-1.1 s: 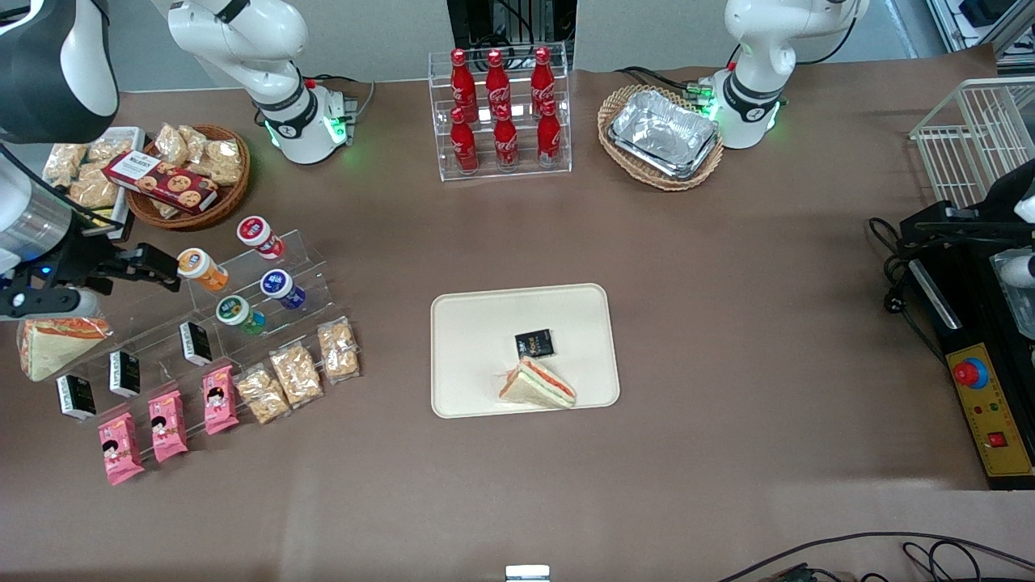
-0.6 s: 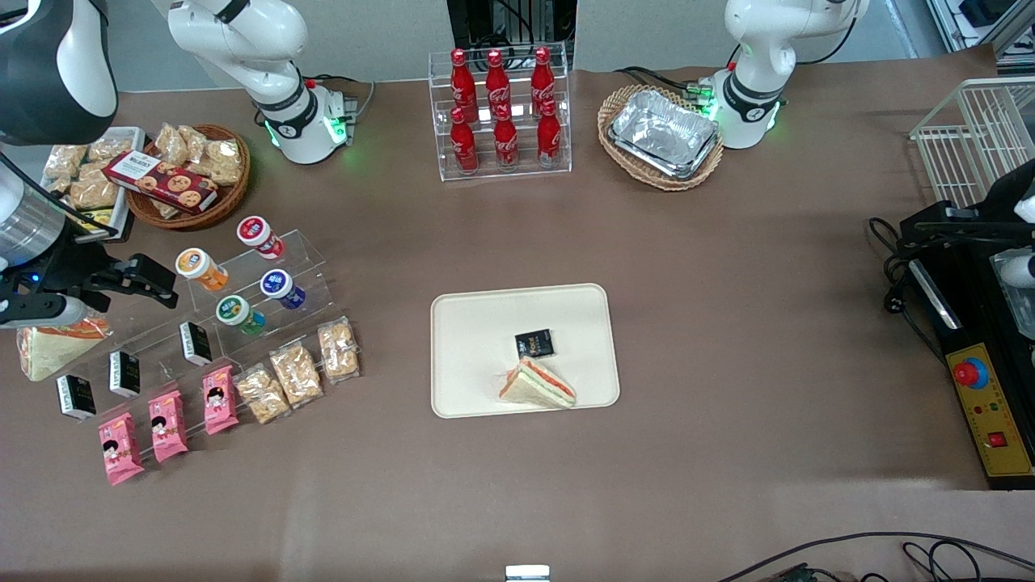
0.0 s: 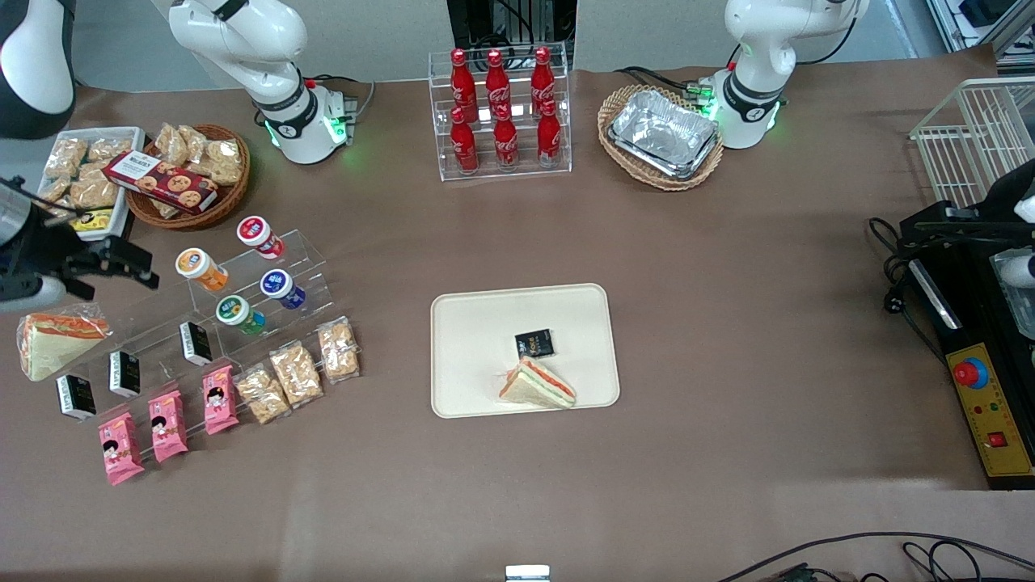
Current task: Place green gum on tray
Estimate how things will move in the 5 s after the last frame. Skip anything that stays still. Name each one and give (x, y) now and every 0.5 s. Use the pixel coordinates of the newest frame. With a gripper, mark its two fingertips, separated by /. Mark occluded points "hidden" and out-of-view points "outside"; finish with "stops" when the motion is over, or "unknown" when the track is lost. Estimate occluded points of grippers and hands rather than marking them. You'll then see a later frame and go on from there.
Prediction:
green gum bottle: (241, 315) (241, 315) (241, 315) (241, 315) (241, 315) (241, 315) (237, 318) (264, 302) (314, 271) (405, 290) hidden
gripper: (98, 297)/(157, 286) (122, 241)/(178, 231) (170, 287)/(218, 279) (206, 314)/(248, 307) (214, 312)/(255, 305) (218, 321)/(257, 315) (222, 324)/(248, 320) (178, 308)/(208, 302) (256, 272)/(289, 270) (395, 287)/(425, 289) (454, 314)/(480, 314)

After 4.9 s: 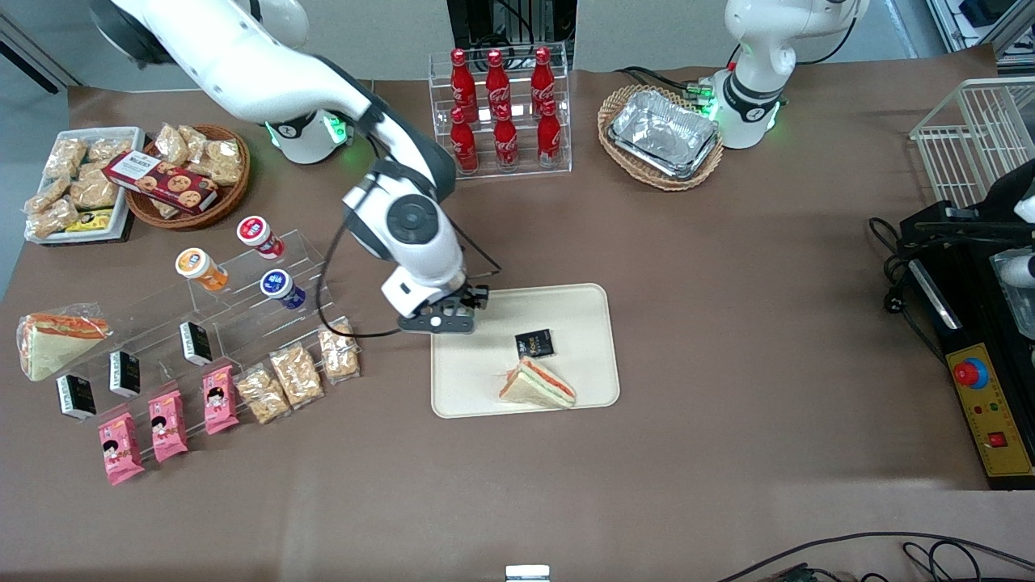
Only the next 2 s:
gripper: (444, 310)/(471, 310) (454, 326)/(479, 327) (435, 329)/(478, 332) (328, 288)/(382, 289) (117, 307)/(177, 302)

